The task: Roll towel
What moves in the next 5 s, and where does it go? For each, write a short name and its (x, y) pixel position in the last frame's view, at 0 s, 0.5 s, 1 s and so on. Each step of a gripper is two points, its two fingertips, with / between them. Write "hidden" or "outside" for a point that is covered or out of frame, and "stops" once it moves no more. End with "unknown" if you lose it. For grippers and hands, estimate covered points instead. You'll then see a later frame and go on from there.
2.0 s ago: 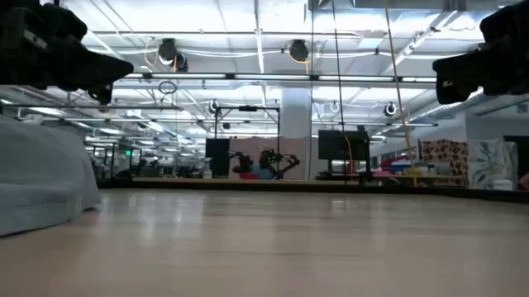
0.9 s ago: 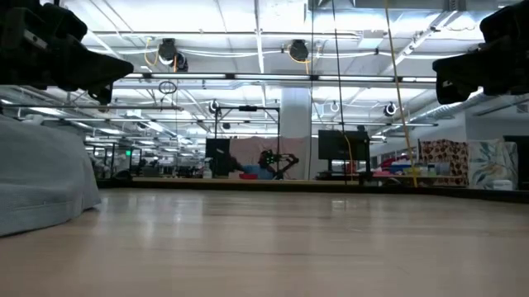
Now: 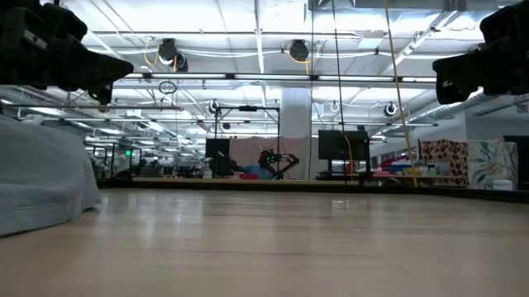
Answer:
grey cloth towel: (40, 177) (40, 177) (40, 177) (40, 177) (40, 177) (40, 177) (40, 177) (40, 179) (42, 183) (105, 169) (228, 142)
robot's left gripper: (131, 70)/(129, 69) (131, 70)/(129, 69) (131, 70)/(129, 69) (131, 70)/(129, 69) (133, 71)/(131, 69) outside (126, 5)/(125, 2) (74, 90)/(67, 79) (47, 161)/(15, 145) (139, 128)/(138, 128) (243, 39)/(243, 39)
robot's right gripper: (433, 73)/(433, 73) (433, 73)/(433, 73) (433, 73)/(433, 73) (433, 73)/(433, 73) (433, 73)/(433, 73) (433, 70)/(433, 70) (431, 74)/(431, 74) (430, 75)/(430, 75) (425, 96)/(425, 96) (419, 105)/(419, 105) (408, 108)/(408, 108)

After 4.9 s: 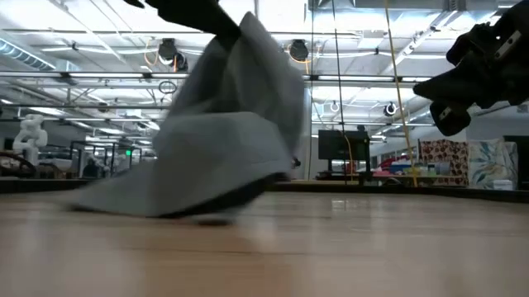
grey cloth towel: (222, 136) (256, 167) (273, 186) (273, 186) (273, 186) (266, 177) (248, 158) (257, 167) (266, 175) (275, 183) (275, 187)
robot's left gripper: (241, 34)/(241, 34) (249, 93)/(249, 95) (270, 69)/(270, 64) (196, 146)/(179, 146) (151, 203)/(129, 215) (216, 97)/(216, 98) (214, 70)/(214, 70) (190, 88)/(190, 88) (187, 93)/(187, 93) (164, 123)/(164, 123) (164, 115)/(165, 120)
robot's right gripper: (411, 100)/(411, 100) (401, 125)/(400, 127) (417, 143)/(408, 147) (388, 155)/(380, 158) (389, 149)/(381, 153) (376, 112)/(368, 118) (353, 175)/(346, 176) (319, 227)/(317, 221) (387, 224)/(386, 224) (497, 214)/(495, 214) outside

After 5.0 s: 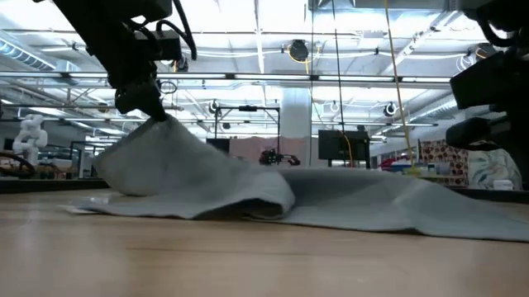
grey cloth towel: (275, 187) (277, 201) (279, 202) (281, 202) (277, 205) (269, 178) (269, 207) stops
robot's left gripper: (164, 115)/(165, 120) (163, 116)/(158, 116) (144, 134)/(106, 123) (103, 228)/(49, 245) (41, 228)/(39, 229) (63, 139)/(54, 136) (102, 114)/(83, 107) (185, 89)/(193, 99) (212, 139)/(213, 149) (215, 162)/(214, 165) (209, 165)/(207, 164)
robot's right gripper: outside outside outside outside outside outside outside (331, 133)/(335, 137) (318, 187)/(325, 193) (328, 189)/(331, 197) (340, 190)/(339, 198)

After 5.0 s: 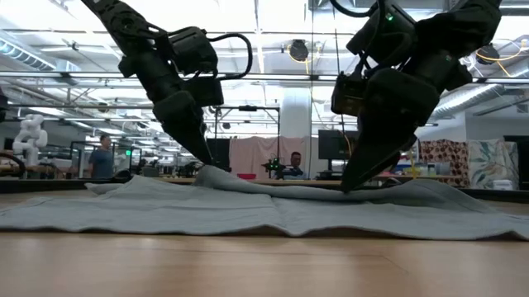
grey cloth towel: (269, 209) (269, 209) (257, 185) (246, 161) (242, 163) (240, 172) (231, 187) (227, 196) (227, 201) (232, 185) (241, 154)
robot's left gripper: (209, 165)/(207, 164) (203, 179)/(197, 180) (227, 148)/(227, 148) (239, 20)/(238, 19) (227, 29)/(227, 29) (224, 67)/(224, 66) (221, 76)/(222, 73) (186, 98)/(184, 83) (46, 90)/outside outside (61, 160)/(58, 161)
robot's right gripper: (340, 190)/(339, 198) (341, 190)/(338, 198) (342, 186)/(338, 194) (324, 117)/(327, 119) (342, 149)/(343, 149) (460, 208)/(429, 206) (474, 238)/(456, 228) (465, 235)/(464, 235) (444, 229)/(443, 229) (437, 226)/(437, 225) (440, 226)/(440, 226)

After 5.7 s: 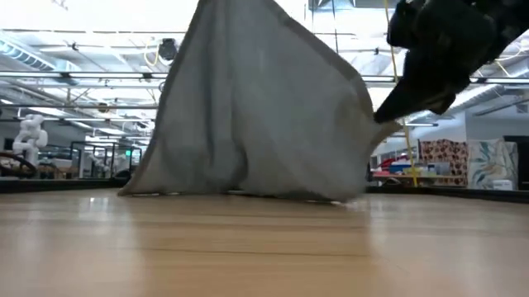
grey cloth towel: (252, 111) (257, 121) (262, 130) (260, 137) (253, 142) (250, 144) (252, 143) (254, 142) (256, 142) (259, 143) (283, 148)
robot's left gripper: outside outside outside (239, 7)/(239, 7) (257, 29)/(258, 29) (257, 29)/(258, 29) (259, 24)/(259, 24) (262, 14)/(263, 14) (265, 7)/(266, 7) (273, 17)/(273, 17) (274, 25)/(274, 24)
robot's right gripper: (375, 125)/(375, 126) (315, 32)/(315, 32) (322, 75)/(322, 76) (346, 119)/(357, 128) (288, 105)/(302, 110) (319, 167)/(322, 167) (313, 221)/(314, 221) (303, 171)/(303, 172) (295, 81)/(300, 89) (270, 91)/(277, 98) (318, 115)/(318, 115)

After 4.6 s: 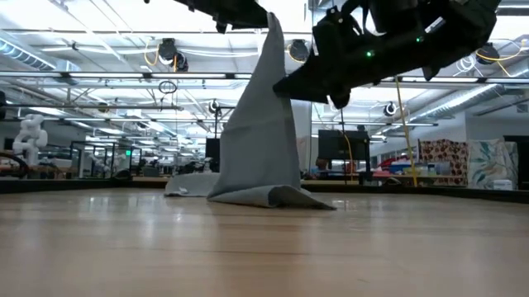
grey cloth towel: (260, 144) (289, 148) (295, 171) (295, 172) (295, 173) (295, 176) (287, 177) (289, 172) (294, 166) (285, 133) (260, 74)
robot's left gripper: (275, 21)/(275, 21) (275, 27)/(275, 26) (258, 96)/(259, 89) (206, 167)/(200, 175) (213, 194)/(208, 202) (216, 188)/(216, 188) (239, 143)/(239, 143) (243, 142)/(243, 142) (243, 141)/(243, 141) outside outside
robot's right gripper: (273, 97)/(277, 101) (326, 111)/(326, 111) (344, 125)/(344, 125) (345, 126)/(345, 126) (345, 128)/(345, 128) (362, 143)/(364, 142) (375, 113)/(373, 115) (337, 168)/(330, 157) (318, 185)/(315, 177) (343, 21)/(343, 21) outside

